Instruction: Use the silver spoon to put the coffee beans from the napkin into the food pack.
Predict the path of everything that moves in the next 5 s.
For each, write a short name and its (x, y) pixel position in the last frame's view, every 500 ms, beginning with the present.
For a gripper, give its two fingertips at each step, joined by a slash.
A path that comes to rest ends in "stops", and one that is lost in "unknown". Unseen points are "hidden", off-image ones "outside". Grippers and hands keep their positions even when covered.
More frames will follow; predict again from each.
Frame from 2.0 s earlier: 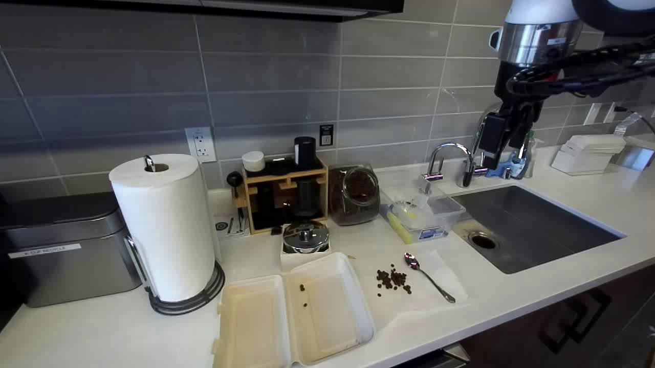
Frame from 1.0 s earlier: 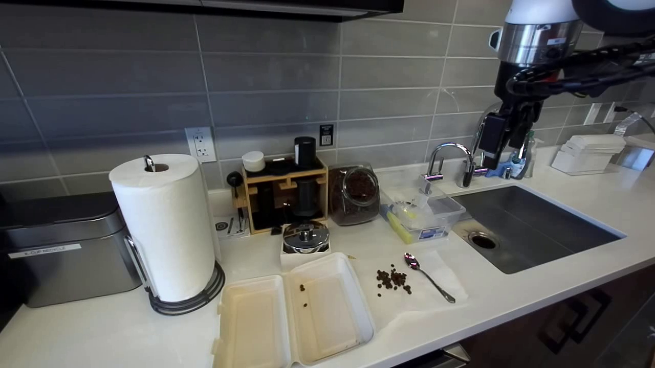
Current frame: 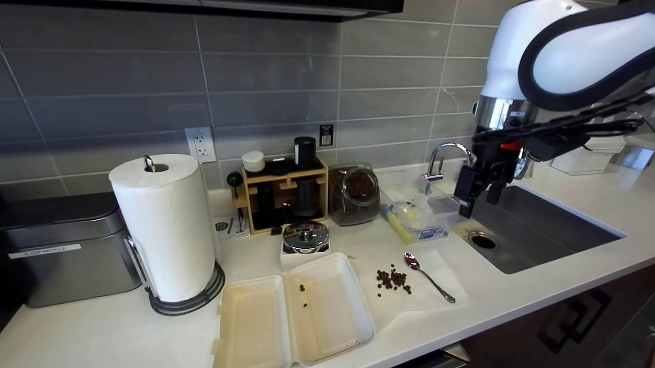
gripper: (491, 203)/(466, 215) (467, 227)/(442, 237) (459, 249)/(433, 259) (455, 257)/(429, 267) (454, 259)/(428, 269) (448, 264)/(422, 271) (442, 268)/(422, 274) (439, 271)/(422, 276) (432, 275)/(425, 278) (432, 273)/(423, 277) (427, 275)/(425, 276)

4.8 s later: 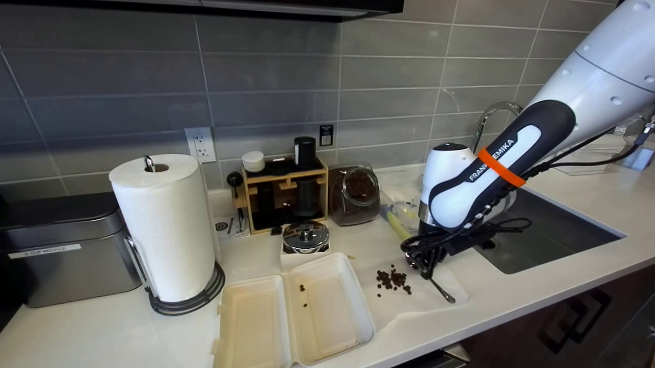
silver spoon: (428, 277) (434, 277) (441, 277) (445, 277) (441, 278) (437, 279) (432, 280) (426, 279) (423, 281) stops
gripper: (428, 275)/(426, 276) (425, 272)/(423, 273) (439, 274)/(437, 276) (441, 272)/(439, 274) (440, 272)/(438, 274) (433, 271)/(431, 274) (432, 276)/(431, 278) (426, 275)/(425, 277) (426, 277)/(424, 280) (424, 280)/(423, 283) (422, 282)/(421, 285)

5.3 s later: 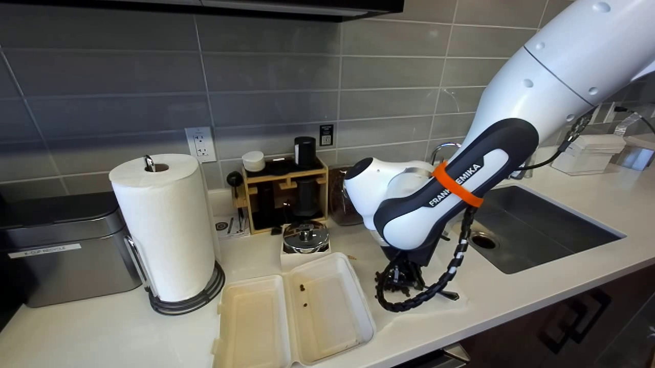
silver spoon: (419, 285) (415, 285) (413, 283) (412, 282) (414, 276) (416, 270) (416, 266) (403, 275) (389, 284) (373, 286) (355, 286)
gripper: (421, 283)/(419, 286) (418, 284)/(417, 286) (417, 283)/(416, 286) (416, 282)/(415, 284) (413, 282)/(412, 284) (410, 274)/(409, 276) (417, 263)/(417, 265) (414, 262)/(414, 264) (392, 278)/(391, 281) (369, 288)/(368, 291) (354, 285)/(353, 289)

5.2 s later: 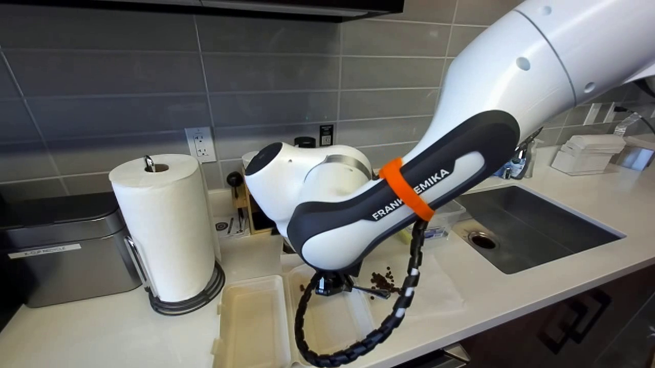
silver spoon: (348, 286) hidden hidden hidden hidden (352, 258) (353, 254) (355, 250) (365, 238) (384, 254) (397, 261)
gripper: (349, 283)/(348, 286) (344, 270)/(343, 273) (350, 259)/(350, 263) (351, 258)/(351, 261) (350, 258)/(349, 262) (356, 248)/(356, 252) (356, 241)/(356, 245) (358, 240)/(358, 244) (366, 227)/(365, 230) (379, 246)/(378, 249) (409, 261)/(407, 264)

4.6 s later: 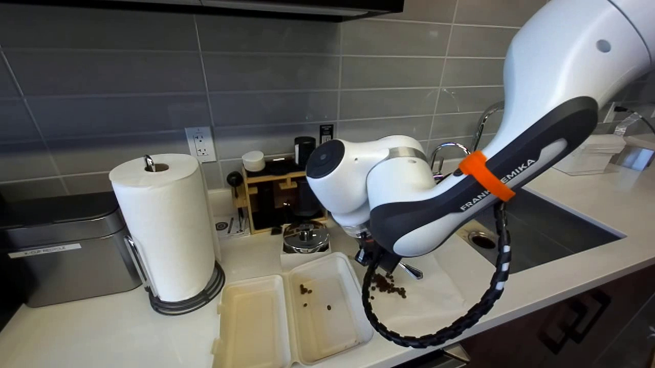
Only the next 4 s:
silver spoon: (388, 259) (400, 262) (411, 264) (420, 267) (420, 270) (419, 272) (418, 275) stops
gripper: (387, 251)/(385, 254) (409, 260)/(407, 263) (408, 262)/(406, 264) (419, 261)/(417, 263) (422, 260)/(420, 262) (420, 268)/(419, 270) (417, 272)/(415, 274) (418, 276)/(414, 279) (424, 261)/(408, 273)

